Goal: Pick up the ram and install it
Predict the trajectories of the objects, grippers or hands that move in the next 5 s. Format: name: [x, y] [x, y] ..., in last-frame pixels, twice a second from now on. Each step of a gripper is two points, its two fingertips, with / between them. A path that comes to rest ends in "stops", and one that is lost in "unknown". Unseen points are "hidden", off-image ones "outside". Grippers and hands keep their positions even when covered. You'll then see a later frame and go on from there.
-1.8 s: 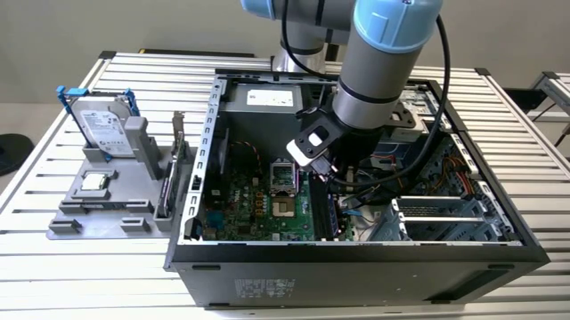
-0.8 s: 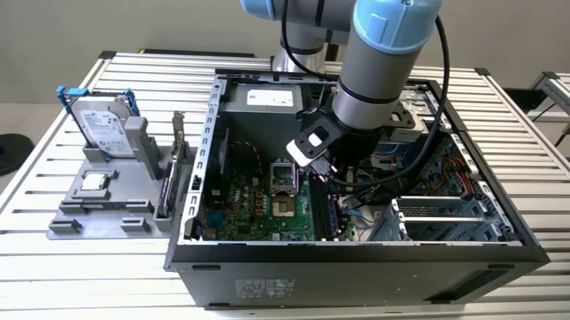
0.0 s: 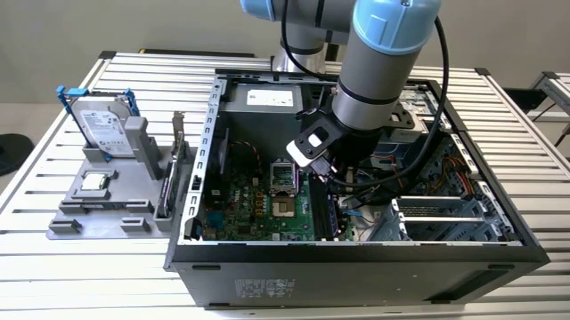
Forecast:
gripper: [331, 192]/[331, 192] [331, 192]/[331, 192] [331, 192]/[331, 192] [331, 192]/[331, 192] [331, 193]/[331, 193] [331, 193]/[331, 193] [331, 192]/[331, 192] [332, 189]/[332, 189] [335, 182]/[335, 182] [337, 177]/[337, 177] [338, 172]/[338, 172]

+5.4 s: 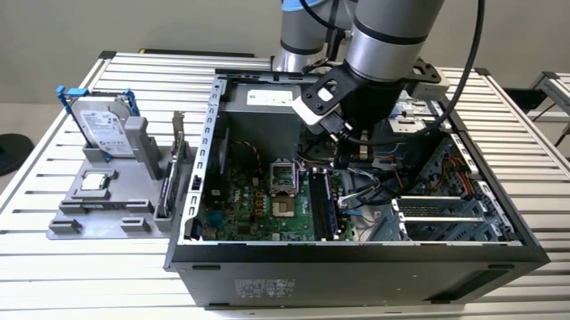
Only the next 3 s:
gripper: [340, 167]/[340, 167] [341, 165]/[341, 165] [342, 160]/[342, 160] [344, 155]/[344, 155] [345, 152]/[345, 152] stops

